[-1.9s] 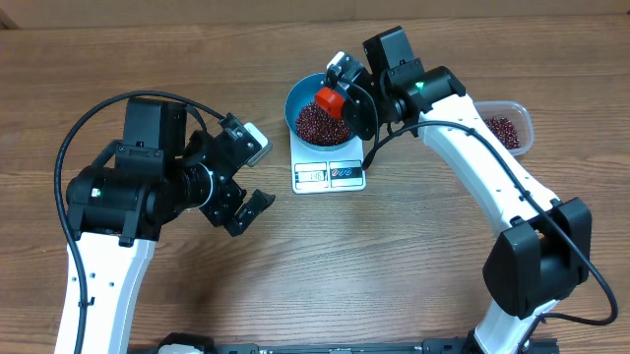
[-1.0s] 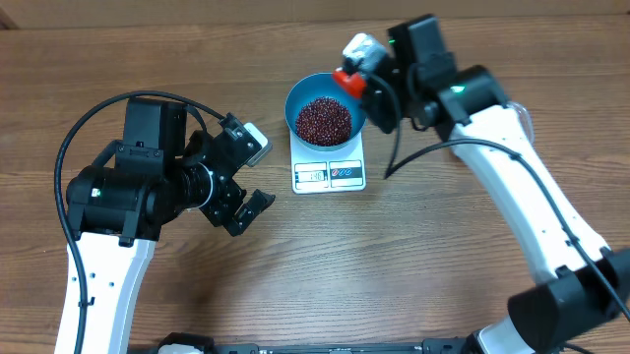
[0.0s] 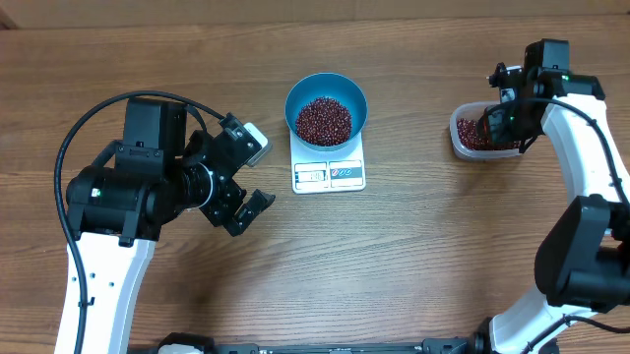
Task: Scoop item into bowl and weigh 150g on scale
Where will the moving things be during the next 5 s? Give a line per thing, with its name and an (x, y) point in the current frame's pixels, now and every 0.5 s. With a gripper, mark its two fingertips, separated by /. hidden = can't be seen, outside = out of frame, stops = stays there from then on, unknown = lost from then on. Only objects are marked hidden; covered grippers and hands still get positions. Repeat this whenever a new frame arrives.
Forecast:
red measuring scoop: (489, 123) (483, 125) (476, 127) (483, 131) (502, 130) (499, 124) (476, 109) (401, 92) (336, 97) stops
robot's right gripper: (498, 130)/(498, 130) (481, 142)/(481, 142) (473, 143)/(473, 143) (486, 142)/(486, 142) (508, 140)/(508, 140) (506, 137)/(506, 137) (493, 120)/(493, 120) (411, 105)/(411, 105) (345, 115)/(345, 115) stops

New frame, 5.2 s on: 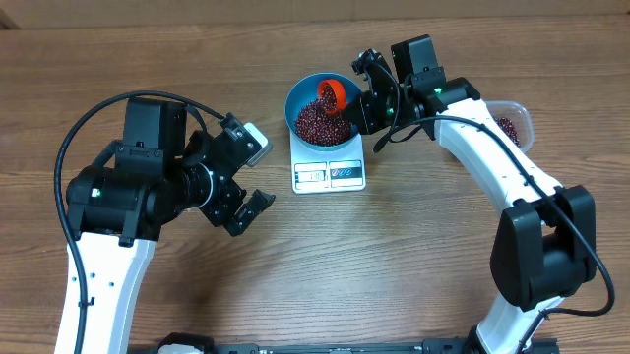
red measuring scoop: (335, 98) (329, 101) (325, 104) (326, 105) (327, 107) (326, 107) (325, 107) (324, 107) (378, 82) (460, 73) (502, 86)
robot's right gripper: (346, 113)/(346, 113) (340, 116)/(340, 116) (339, 116)/(339, 116) (343, 118)/(343, 118) (343, 120)/(343, 120) (342, 120)/(342, 120) (341, 120)/(341, 120) (342, 119)/(342, 119) (390, 99)/(390, 99) (484, 89)/(484, 89) (520, 109)/(520, 109)

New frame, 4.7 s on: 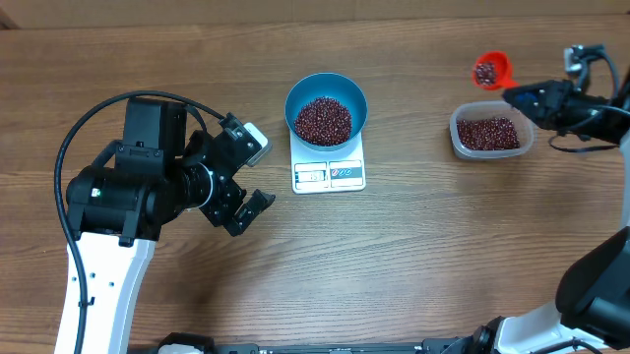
red measuring scoop: (496, 74) (507, 94) (511, 111) (493, 111) (467, 92) (372, 89) (334, 98) (333, 102) (335, 105) (336, 108) (331, 110)
robot's right gripper: (507, 95)/(507, 95) (527, 117)/(527, 117) (512, 130)/(512, 130) (508, 126)/(508, 126) (462, 105)/(462, 105) (380, 105)/(380, 105) (347, 117)/(347, 117) (349, 114)/(349, 114) (350, 112)/(350, 112) (349, 121)/(349, 121) (340, 129)/(340, 129)

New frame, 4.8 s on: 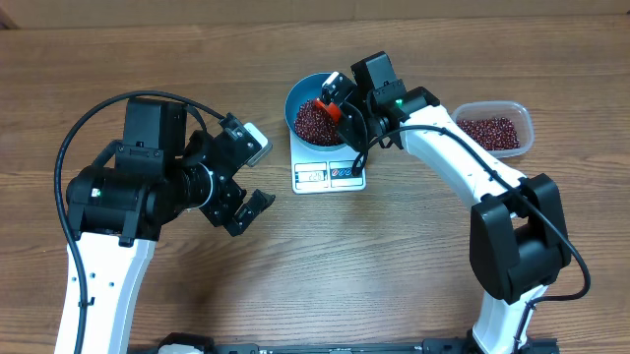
red measuring scoop: (331, 110) (332, 109) (334, 109) (333, 109) (333, 100) (339, 101) (332, 105) (329, 106) (327, 107) (334, 102) (353, 92)
robot's right gripper: (344, 124)/(344, 124) (335, 131)/(335, 131) (342, 121)/(342, 121) (350, 120)/(350, 120) (347, 114)/(347, 114) (354, 117)/(354, 117) (345, 120)/(345, 120) (344, 120)/(344, 120) (343, 121)/(343, 121) (349, 114)/(349, 114) (372, 107)/(372, 107)

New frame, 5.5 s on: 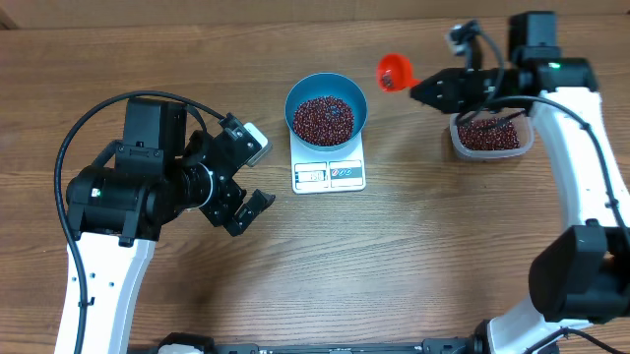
red measuring scoop: (399, 75) (466, 83) (514, 97) (537, 112) (533, 110) (529, 107) (528, 92) (531, 49) (534, 17) (574, 17) (563, 13)
robot's right gripper: (416, 92)/(416, 92) (486, 91)/(486, 91) (522, 117)/(522, 117) (536, 127)/(536, 127) (525, 123)/(525, 123) (532, 123)/(532, 123) (531, 120)/(531, 120) (525, 65)/(525, 65) (532, 50)/(532, 50) (565, 59)/(565, 59) (556, 55)/(556, 55)

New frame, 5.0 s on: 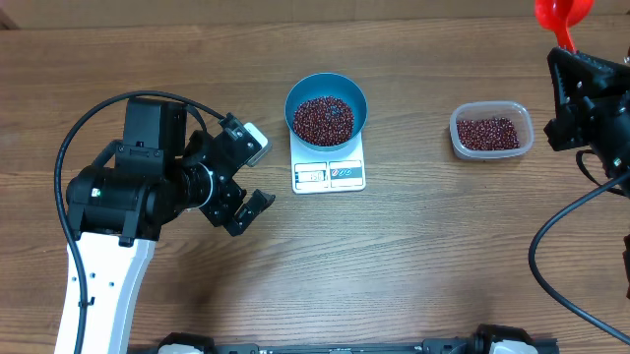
red measuring scoop: (563, 13) (540, 12) (521, 12) (516, 14) (506, 19) (500, 22) (498, 25) (493, 34) (491, 41) (490, 43) (488, 46)
robot's left gripper: (235, 158)/(272, 200) (235, 158)/(272, 200) (235, 158)/(272, 200) (235, 158)/(272, 200) (235, 158)/(272, 200) (235, 157)/(273, 199) (233, 148)/(272, 201) (210, 198)/(258, 259) (197, 226)/(252, 275) (182, 225)/(243, 254) (182, 212)/(241, 229)
robot's right gripper: (556, 55)/(556, 55) (531, 47)/(531, 47) (521, 49)/(521, 49) (520, 50)/(520, 50) (515, 51)/(515, 51) (511, 57)/(511, 57) (510, 59)/(510, 59) (503, 75)/(503, 75) stops

